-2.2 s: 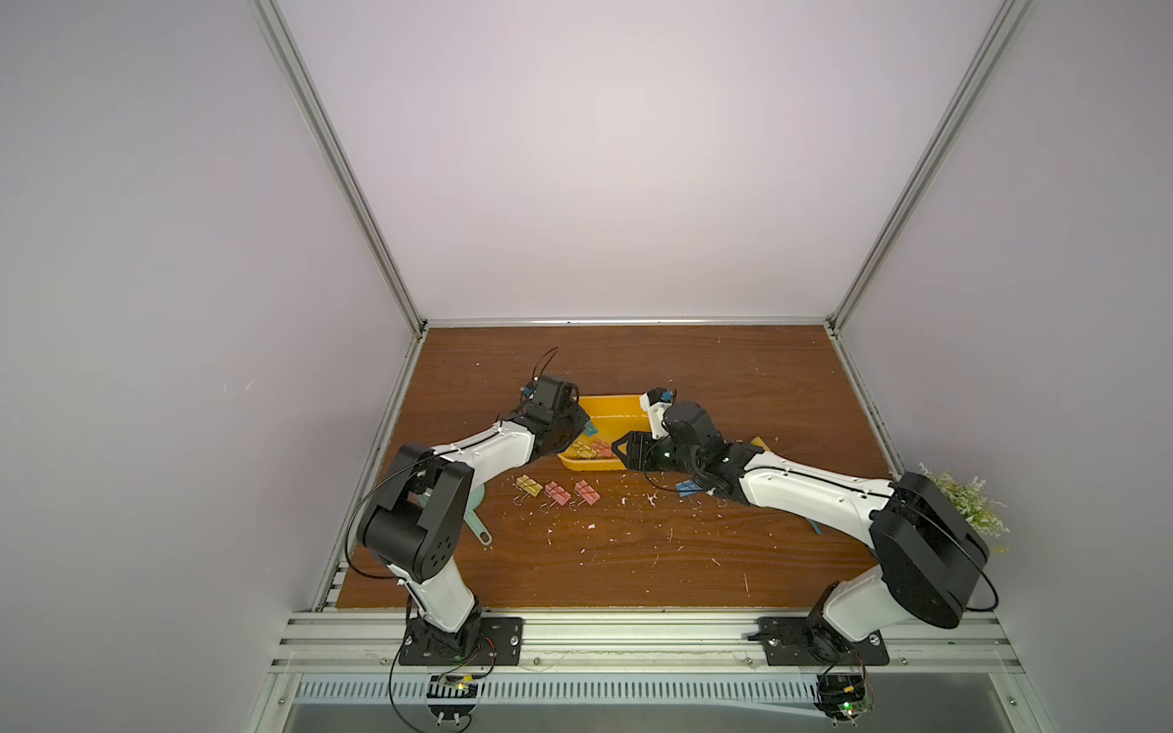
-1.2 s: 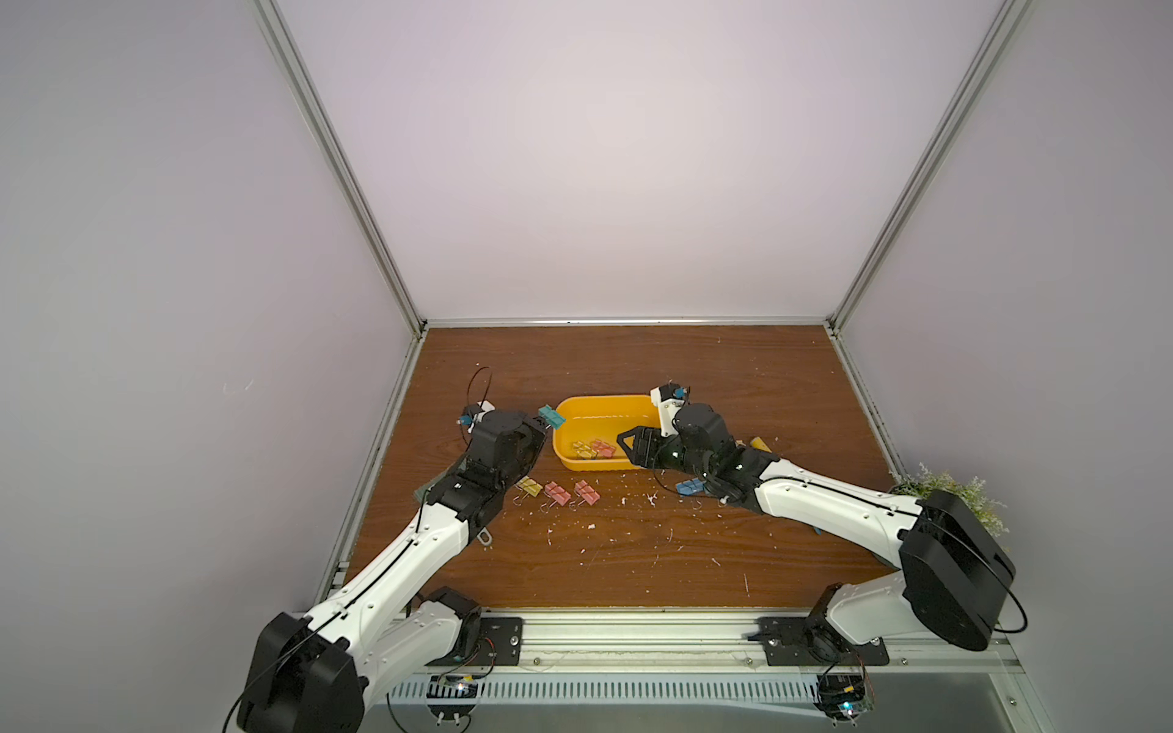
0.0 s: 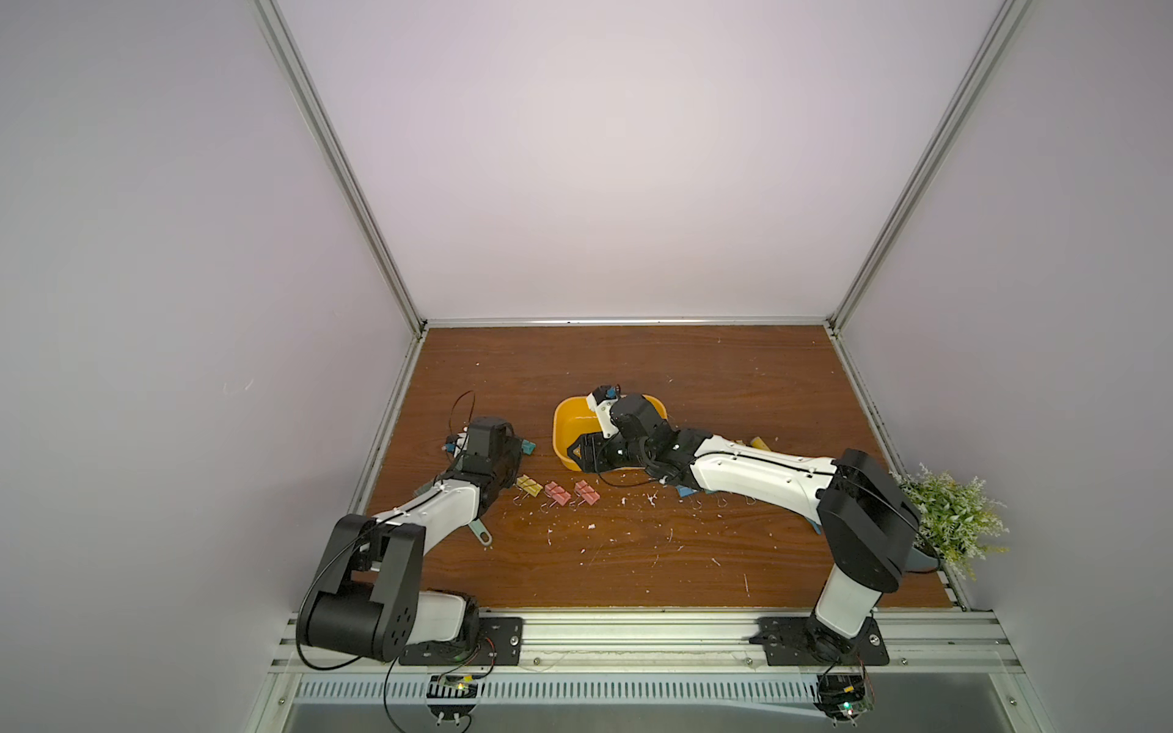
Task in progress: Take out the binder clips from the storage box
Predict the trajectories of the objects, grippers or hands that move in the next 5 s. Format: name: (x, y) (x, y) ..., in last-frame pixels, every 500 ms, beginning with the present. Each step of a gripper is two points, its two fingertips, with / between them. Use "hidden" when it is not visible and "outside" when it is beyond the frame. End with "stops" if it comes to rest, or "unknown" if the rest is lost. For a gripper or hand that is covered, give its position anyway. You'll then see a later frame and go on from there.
pink binder clip: hidden hidden (601, 449) (601, 449) (601, 449) (605, 449) (610, 447) (617, 441) (624, 426) (608, 399) (554, 406)
robot's left gripper: (515, 446)/(515, 445) (514, 447)/(518, 433) (512, 417)/(524, 402) (584, 421)/(597, 418) (592, 442)/(605, 440) (592, 452)/(605, 450) (606, 450)/(611, 449) (624, 431)/(625, 431) (630, 424)/(631, 424) (600, 403)/(601, 403) (550, 420)/(550, 419)
robot's right gripper: (570, 450)/(590, 446) (576, 453)/(598, 448) (605, 439)/(630, 435) (614, 438)/(639, 436) (615, 438)/(639, 437) (615, 438)/(639, 437) (616, 437)/(640, 437) (617, 436)/(641, 436) (620, 436)/(644, 436) (626, 432)/(650, 432) (616, 437)/(639, 436)

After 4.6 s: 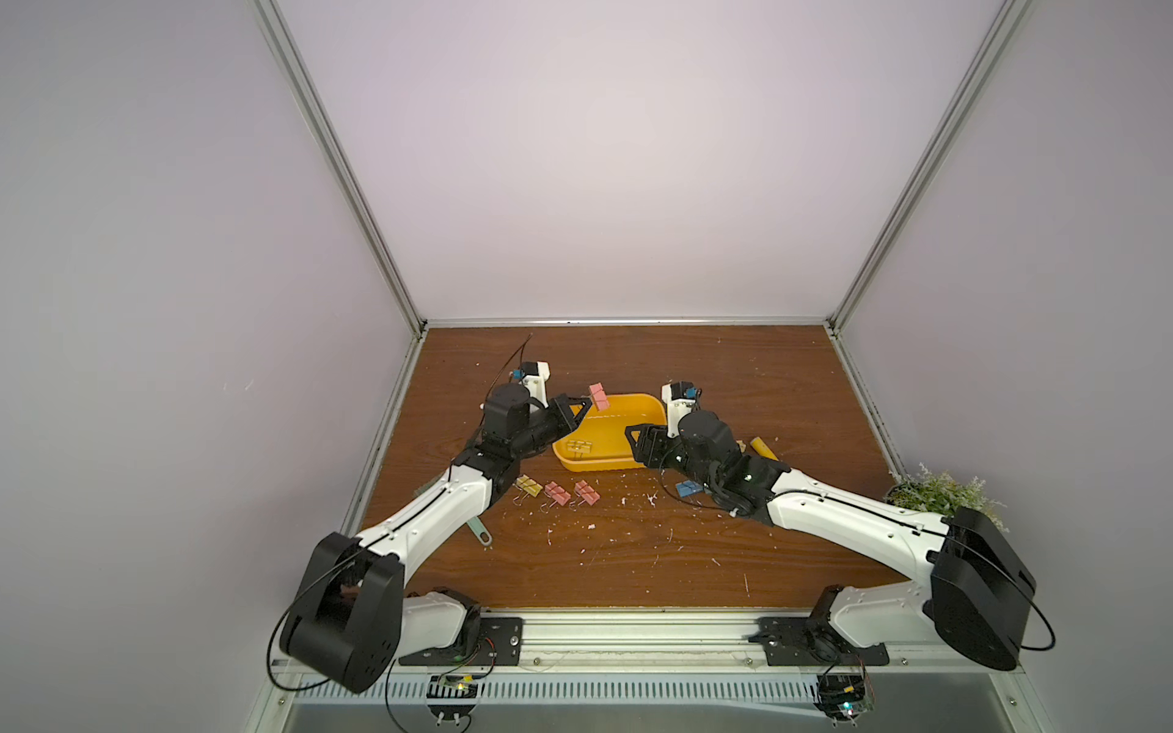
pink binder clip: (598, 396) (543, 409) (504, 425) (496, 425) (494, 426) (496, 426) (497, 427) hidden hidden hidden (497, 427)
robot's left gripper: (591, 403)/(592, 403) (537, 418)/(538, 417) (500, 429)/(500, 428) (496, 426)/(496, 425) (493, 426)/(493, 425) (492, 430)/(493, 424) (479, 421)/(484, 407) (500, 401)/(524, 388) (499, 408)/(536, 401) (556, 421)/(581, 418) (563, 444)/(586, 437)
robot's right gripper: (625, 431)/(649, 431) (613, 435)/(636, 435) (588, 438)/(610, 436) (550, 447)/(572, 441) (546, 447)/(569, 440) (549, 449)/(572, 442) (578, 444)/(605, 436) (598, 432)/(635, 425) (599, 430)/(638, 426) (609, 433)/(647, 434) (613, 432)/(652, 435)

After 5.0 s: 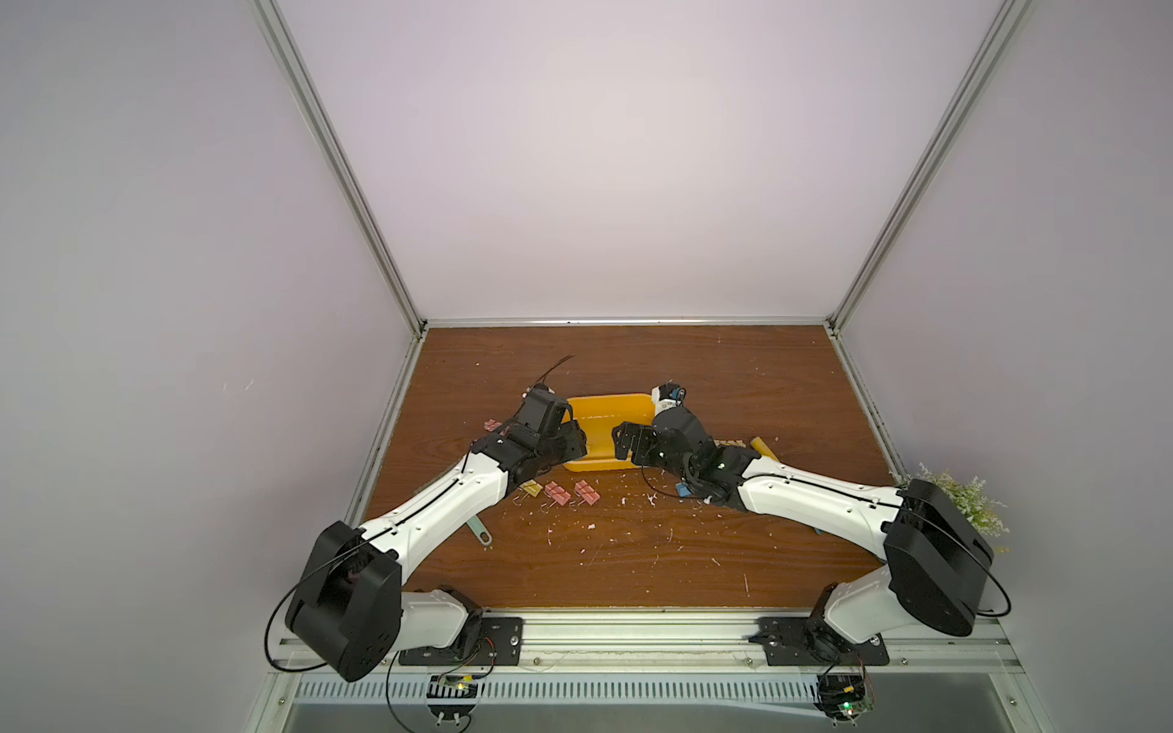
yellow binder clip: hidden hidden hidden hidden hidden hidden (596, 434) (581, 407) (554, 416) (546, 436) (550, 449)
robot's left gripper: (563, 444)/(586, 437) (568, 451)/(585, 441) (574, 451)/(587, 443) (577, 448)/(585, 442) (577, 445)/(582, 443) (582, 439)/(585, 438) (592, 426)/(593, 426) (572, 403)/(574, 403) (541, 404)/(542, 403) (536, 432)/(537, 431) (539, 447)/(539, 446)
robot's right gripper: (613, 432)/(652, 435) (616, 434)/(656, 437) (620, 435)/(661, 438) (626, 433)/(667, 437) (628, 434)/(670, 438) (631, 433)/(673, 437) (640, 430)/(682, 436) (640, 416)/(681, 417) (664, 410)/(704, 411) (666, 399)/(709, 403) (665, 396)/(704, 402)

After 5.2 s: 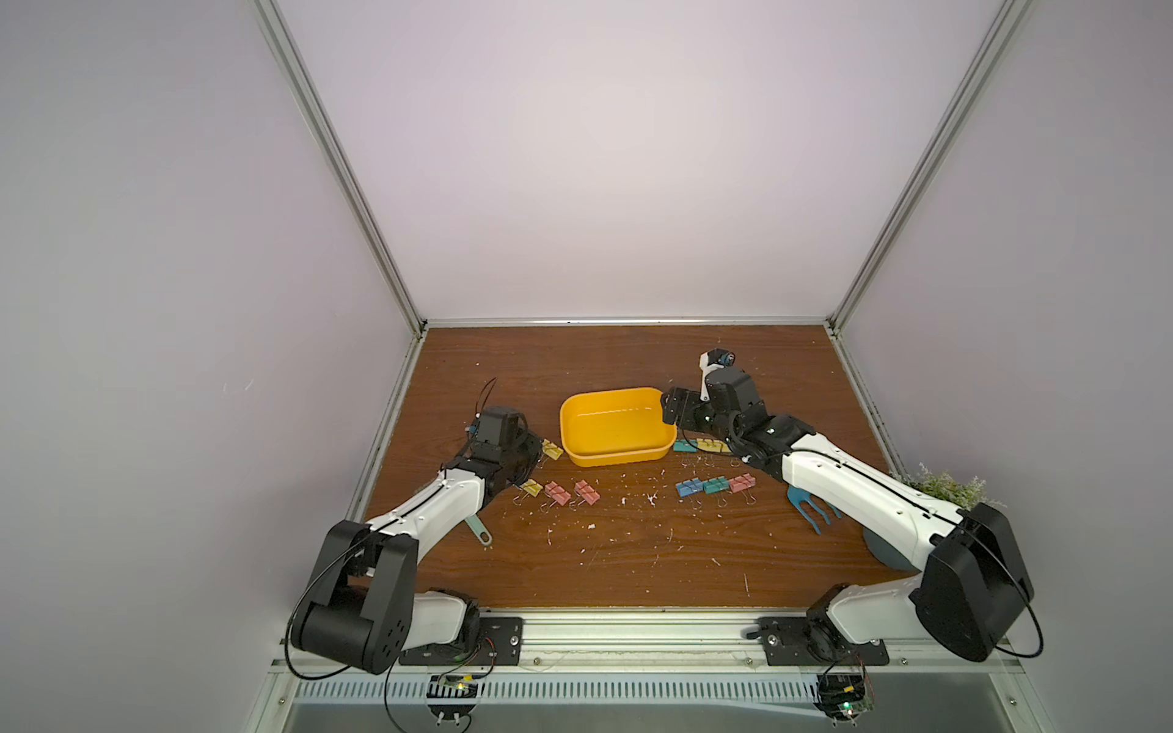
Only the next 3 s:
robot's left gripper: (539, 446)/(540, 445) (533, 458)/(539, 446) (508, 441)/(518, 425) (461, 432)/(504, 411) (449, 433)/(496, 417) (450, 431)/(497, 422) (445, 435)/(492, 426)
robot's right gripper: (663, 398)/(699, 404) (662, 402)/(699, 409) (707, 399)/(753, 406) (750, 411)/(799, 417) (769, 424)/(816, 431) (767, 431)/(813, 432) (772, 421)/(818, 426)

